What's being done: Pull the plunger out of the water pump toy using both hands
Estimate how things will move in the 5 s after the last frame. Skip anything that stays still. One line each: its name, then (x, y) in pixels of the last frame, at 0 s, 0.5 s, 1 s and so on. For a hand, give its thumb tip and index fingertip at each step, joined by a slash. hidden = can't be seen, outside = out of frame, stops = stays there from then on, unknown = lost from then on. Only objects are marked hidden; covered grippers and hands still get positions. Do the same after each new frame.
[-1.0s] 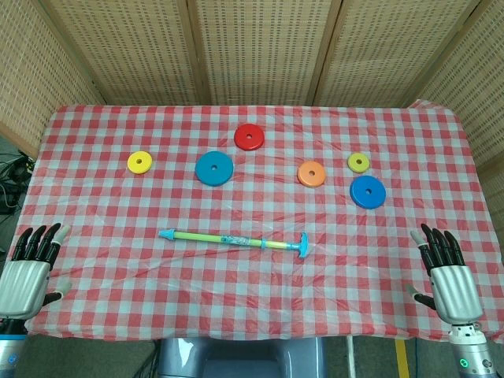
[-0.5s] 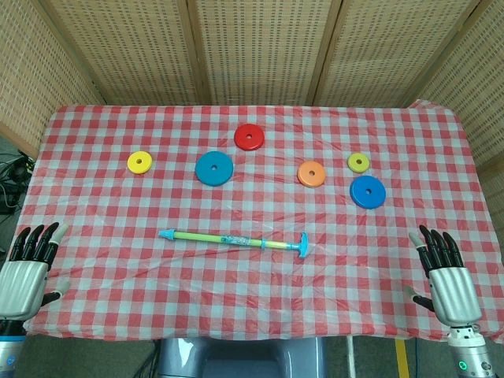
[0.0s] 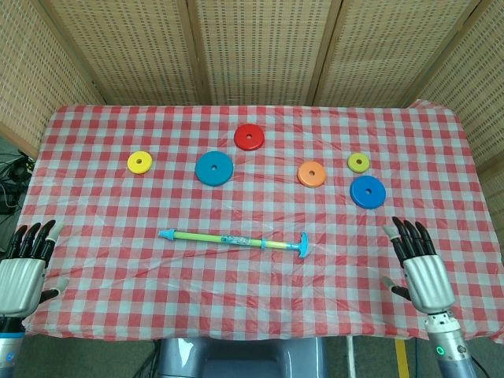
green and blue water pump toy: (234, 240) (234, 240) (234, 240) (234, 240) (234, 240) (234, 235) (232, 219) (226, 200) (226, 194) (230, 194) (235, 194)
left hand: (66, 280)/(63, 223) (60, 275)/(52, 216) (57, 274)/(50, 215) (58, 274)/(51, 216) (60, 274)/(52, 216) (60, 274)/(52, 215) (65, 267)/(58, 208) (82, 246)/(79, 191) (119, 209)/(126, 178) (150, 190)/(160, 165) (161, 190)/(169, 169)
right hand: (383, 278)/(384, 227) (312, 247)/(305, 203) (276, 249)/(270, 220) (276, 247)/(273, 231) (284, 250)/(283, 235) (288, 251)/(287, 238) (287, 241)/(287, 228) (287, 221)/(286, 208) (288, 213)/(287, 200) (292, 211)/(291, 198) (296, 212)/(295, 199)

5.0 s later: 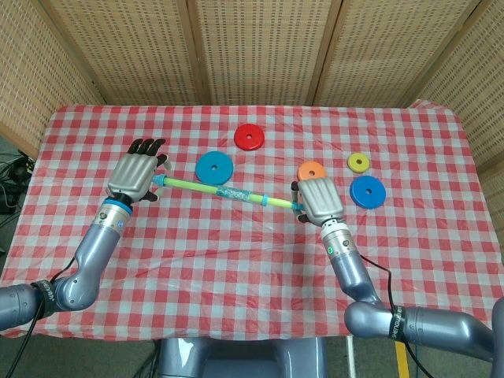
green and blue water pump toy: (235, 194) (236, 195) (234, 197) (237, 199) (235, 203) (233, 199) (236, 195) (247, 193) (268, 212) (274, 222) (275, 233)
left hand: (161, 190)/(169, 169) (165, 191)/(172, 172) (166, 193)/(171, 177) (167, 196)/(172, 181) (155, 209)/(159, 193) (138, 213)/(141, 197) (131, 212)/(135, 196) (136, 210)/(139, 194) (147, 218)/(158, 179) (140, 227)/(151, 180) (132, 230)/(143, 183)
right hand: (296, 212)/(295, 199) (298, 213)/(297, 200) (296, 215)/(294, 203) (301, 215)/(299, 202) (309, 211)/(308, 198) (326, 200)/(325, 187) (340, 194)/(341, 181) (354, 191)/(357, 178) (371, 198)/(372, 172) (376, 203)/(379, 159) (381, 209)/(383, 156)

